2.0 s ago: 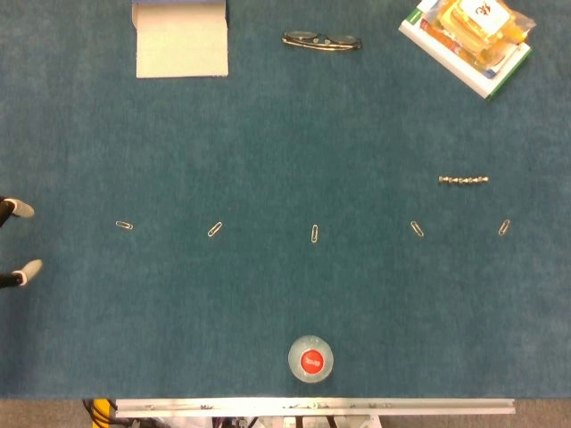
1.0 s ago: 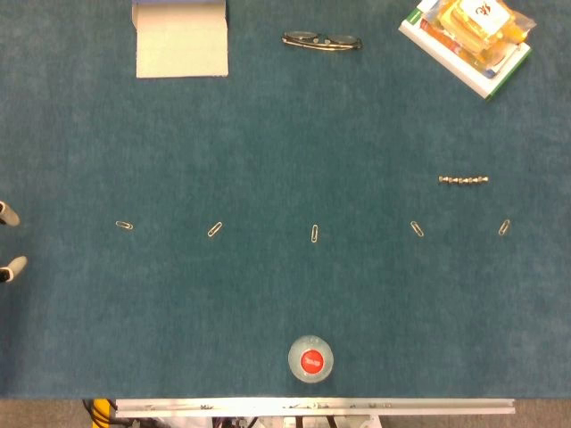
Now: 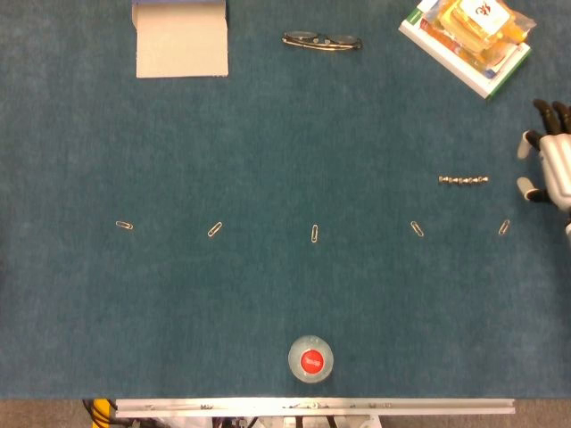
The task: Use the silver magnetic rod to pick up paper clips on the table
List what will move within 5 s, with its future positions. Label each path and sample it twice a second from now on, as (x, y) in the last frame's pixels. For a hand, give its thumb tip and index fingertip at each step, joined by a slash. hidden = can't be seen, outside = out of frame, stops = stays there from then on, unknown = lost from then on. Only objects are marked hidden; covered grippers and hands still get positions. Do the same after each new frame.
silver magnetic rod: (463, 180) (463, 180) (463, 180) (463, 180) (463, 180) (463, 179) (469, 179) (488, 191) (509, 217) (529, 234) (544, 239)
left robot hand: outside outside outside outside outside outside outside outside (7, 274)/(2, 240) (16, 276)/(8, 243) (19, 277)/(12, 244)
right robot hand: (519, 179)/(520, 157) (500, 186)/(499, 166) (484, 185)/(483, 169) (479, 185)/(479, 172) (477, 185)/(476, 173) (476, 184)/(476, 174) (483, 185)/(483, 176) (502, 198)/(502, 189) (524, 225)/(524, 216) (543, 242)/(543, 233) (557, 248)/(558, 238)

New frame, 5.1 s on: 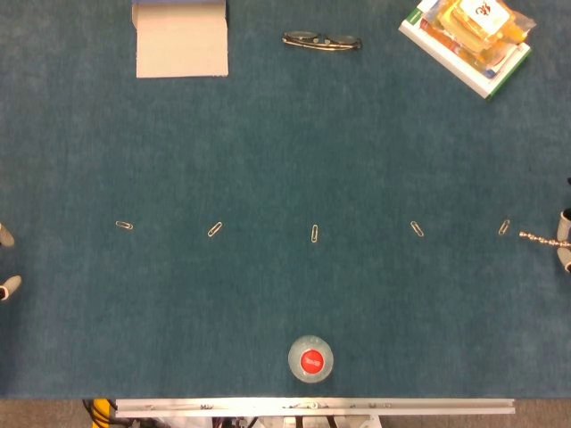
silver magnetic rod: (547, 240) (536, 235) (514, 225) (474, 219) (451, 221) (441, 223) (440, 221) (438, 214) (440, 209) (433, 198) (412, 181)
metal paper clip: (504, 227) (503, 227) (487, 222) (447, 217) (425, 221) (416, 223) (415, 221) (413, 215) (415, 209) (407, 197) (386, 180)
metal paper clip: (417, 229) (417, 229) (417, 229) (417, 229) (417, 229) (417, 229) (416, 227) (412, 219) (414, 214) (406, 202) (385, 185)
left robot hand: (20, 277)/(13, 244) (19, 279)/(11, 247) (16, 280)/(9, 248) (10, 281)/(3, 249) (4, 281)/(0, 249) (1, 283)/(0, 250) outside outside outside outside outside
right robot hand: (560, 249)/(561, 239) (549, 243)/(550, 234) (527, 233)/(528, 224) (488, 226)/(487, 217) (465, 226)/(464, 217) (455, 228)/(454, 219) (454, 226)/(453, 218) (453, 219)/(451, 210) (455, 214)/(453, 206) (448, 203)/(446, 194) (427, 185)/(426, 177)

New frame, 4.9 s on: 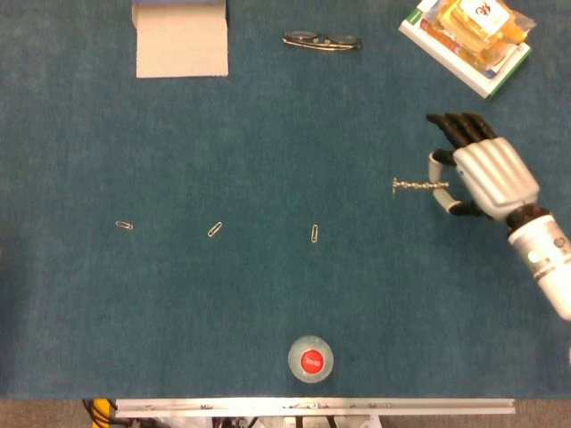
silver magnetic rod: (420, 185) (379, 161) (329, 144) (282, 144) (238, 147) (222, 154) (237, 157) stops
metal paper clip: (394, 185) (353, 162) (305, 147) (258, 149) (216, 152) (200, 157) (221, 144) (227, 140) stops
metal paper clip: (393, 190) (353, 168) (306, 152) (260, 154) (218, 158) (202, 161) (206, 152) (208, 150) (208, 150) (208, 150) hidden
left robot hand: outside outside outside outside outside outside outside (10, 224)/(14, 184) (61, 207)/(71, 166) (138, 191)/(156, 148) (192, 192)/(215, 157)
right robot hand: (435, 190)/(434, 182) (394, 165)/(393, 157) (344, 146)/(342, 137) (298, 145)/(293, 137) (254, 147)/(250, 140) (238, 156)/(233, 148) (253, 169)/(216, 108) (328, 153)/(292, 73) (429, 130)/(412, 40) (519, 118)/(520, 25) outside

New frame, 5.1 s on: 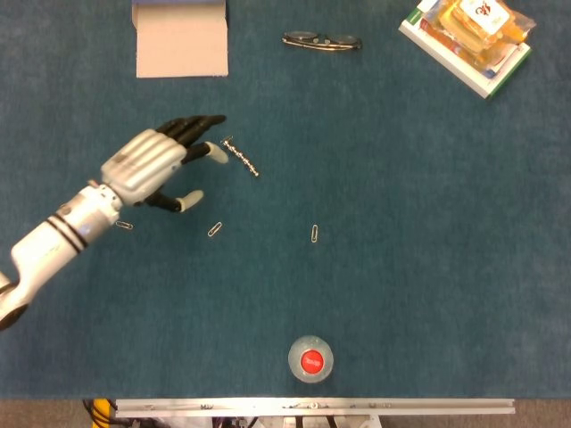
left robot hand: (202, 193)/(226, 160) (225, 178)/(249, 155) (237, 172)/(255, 156) (245, 173)/(256, 162) (250, 174)/(260, 161) (251, 177)/(260, 163) (248, 175)/(256, 161) (248, 177)/(255, 164) (248, 177)/(252, 167) stops

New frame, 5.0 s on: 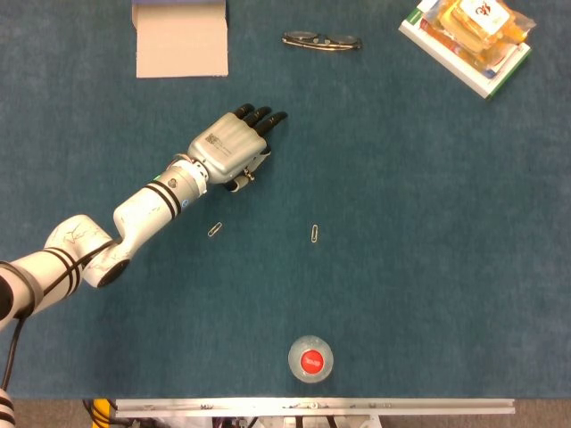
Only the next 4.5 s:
silver magnetic rod: (237, 160) (232, 165) (225, 169) (219, 175) (215, 186) (214, 221) (211, 233) (189, 219) (140, 183) (127, 157)
metal paper clip: hidden hidden hidden hidden (211, 179) (211, 216) (208, 230) (188, 217) (141, 187) (121, 173)
metal paper clip: hidden hidden hidden hidden (211, 179) (211, 216) (208, 230) (188, 217) (141, 187) (121, 174)
metal paper clip: (215, 229) (215, 229) (215, 229) (215, 229) (215, 229) (215, 229) (214, 230) (194, 217) (146, 185) (125, 173)
left robot hand: (247, 178)/(250, 170) (244, 179)/(244, 171) (235, 181)/(233, 174) (226, 183)/(225, 175) (218, 197)/(217, 187) (218, 230)/(216, 221) (213, 241)/(212, 232) (193, 226)/(190, 217) (131, 189)/(136, 166) (62, 175)/(74, 114)

